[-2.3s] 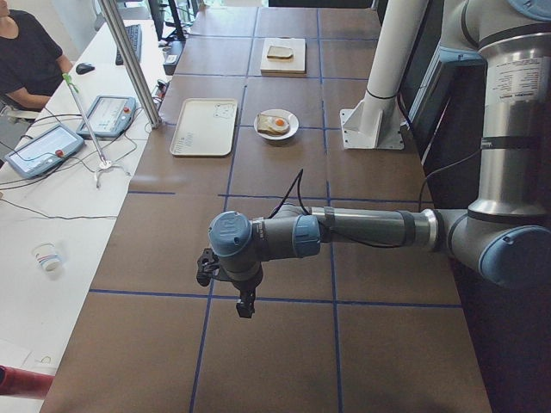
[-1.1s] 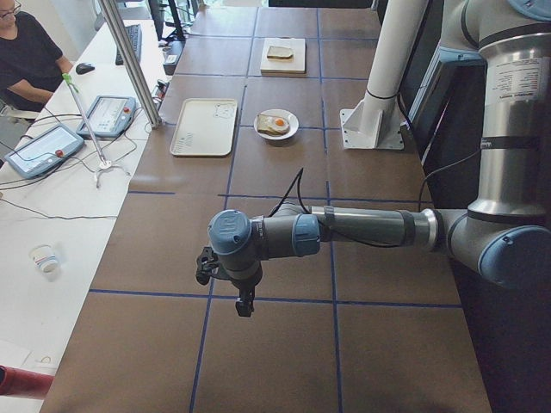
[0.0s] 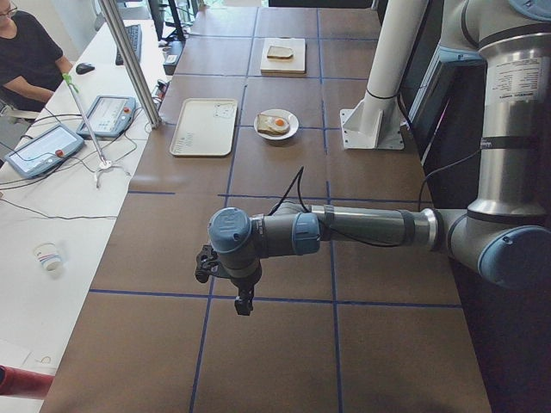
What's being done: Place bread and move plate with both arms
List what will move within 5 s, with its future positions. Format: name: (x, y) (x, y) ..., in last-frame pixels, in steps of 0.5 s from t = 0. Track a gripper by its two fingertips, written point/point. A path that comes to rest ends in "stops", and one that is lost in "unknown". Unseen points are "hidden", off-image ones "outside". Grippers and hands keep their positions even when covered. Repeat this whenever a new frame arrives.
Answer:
robot's right gripper: (274, 6)/(274, 0) (272, 15)/(274, 10) (275, 33)/(277, 28) (278, 43)/(280, 38) (280, 48)/(282, 43) (280, 52)/(281, 47) (280, 52)/(281, 48) (280, 52)/(281, 48) (280, 51)/(280, 51) (280, 51)/(280, 50) (278, 43)/(278, 43)

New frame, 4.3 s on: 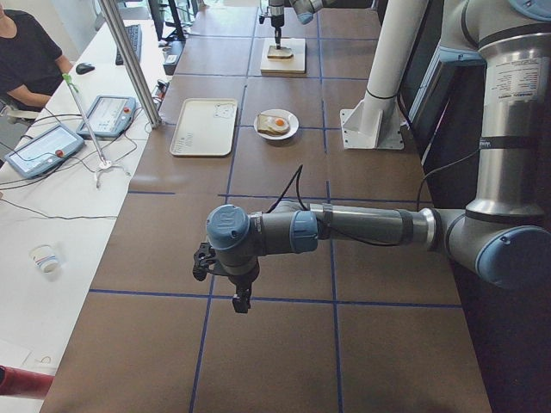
plain bread slice: (280, 52) (276, 47) (271, 42) (264, 60) (256, 77) (270, 108) (273, 116) (272, 119) stops
robot's left gripper: (248, 306)/(254, 274) (248, 306)/(254, 274) (248, 306)/(254, 274) (247, 305)/(253, 273) (246, 305)/(252, 273) (246, 304)/(252, 272) (246, 304)/(252, 272) (246, 304)/(252, 272) (246, 303)/(252, 271) (241, 287)/(249, 255) (243, 231)/(246, 201)
robot's right gripper: (280, 51)/(280, 51) (280, 48)/(280, 48) (272, 39)/(272, 39) (259, 43)/(259, 43) (256, 72)/(257, 72) (271, 103)/(271, 103) (274, 112)/(274, 112) (273, 114)/(273, 114) (272, 114)/(273, 112) (258, 97)/(262, 96) (250, 72)/(254, 69)

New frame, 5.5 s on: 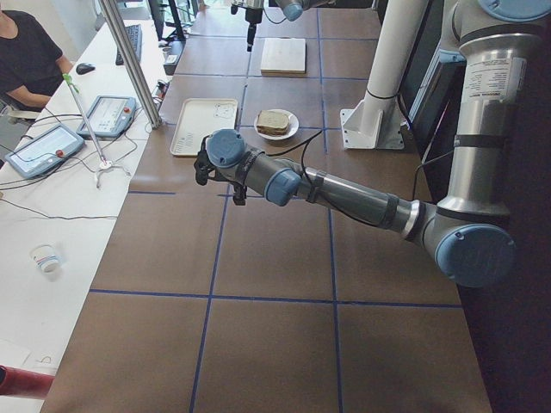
robot's left gripper: (243, 198)/(245, 170) (231, 196)/(234, 169) (232, 187)/(233, 163) (240, 183)/(240, 159) (246, 169)/(244, 145) (255, 151)/(252, 129) (268, 143)/(265, 123) (270, 141)/(267, 124) (273, 141)/(270, 127) (277, 143)/(274, 129) (281, 141)/(278, 129)
robot's right gripper: (250, 54)/(252, 48) (249, 48)/(250, 41) (248, 47)/(250, 40) stops

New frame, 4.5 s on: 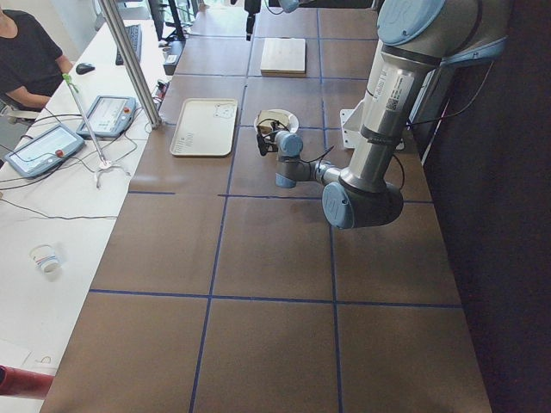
plain bread slice: (273, 120) (273, 120) (274, 119) (274, 118) (275, 116) (271, 112) (265, 107) (260, 102) (242, 105) (220, 110) (199, 116)
round white plate: (276, 125) (276, 124) (276, 123) (276, 122) (276, 122) (272, 117) (268, 111) (263, 104) (245, 108) (224, 114) (203, 120)
toast with fried egg: (273, 125) (273, 124) (273, 123) (273, 122) (273, 122) (270, 117) (265, 112) (260, 106) (241, 110) (219, 115) (198, 121)
robot's left gripper: (276, 143)/(273, 129) (281, 141)/(278, 129) (281, 138)/(280, 131) (281, 138)/(280, 131) (281, 137)/(280, 130) (281, 133)/(280, 132) (280, 126)/(280, 126) (273, 116)/(272, 115) (251, 112)/(250, 112) (226, 117)/(226, 116) (215, 125)/(214, 124)
robot's right gripper: (249, 43)/(251, 37) (249, 43)/(251, 37) (251, 43)/(253, 37) (251, 43)/(253, 37) (251, 43)/(253, 37) (251, 44)/(253, 37) (251, 44)/(253, 37) (254, 41)/(255, 34) (258, 33)/(258, 26) (264, 25)/(262, 17) (266, 21)/(264, 14)

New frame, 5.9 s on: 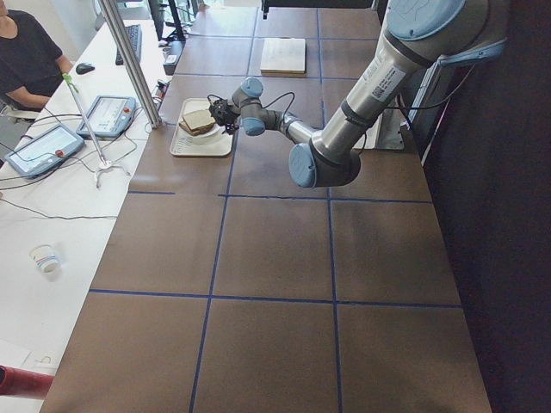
robot's left gripper: (223, 134)/(214, 119) (230, 140)/(222, 123) (229, 172)/(228, 156) (214, 233)/(221, 210) (213, 295)/(222, 264) (229, 309)/(237, 277) (242, 305)/(249, 274) (247, 310)/(254, 279) stops
robot's right gripper: (266, 21)/(264, 13) (267, 22)/(266, 14) (271, 19)/(271, 12) (277, 10)/(278, 4) (281, 6)/outside stops

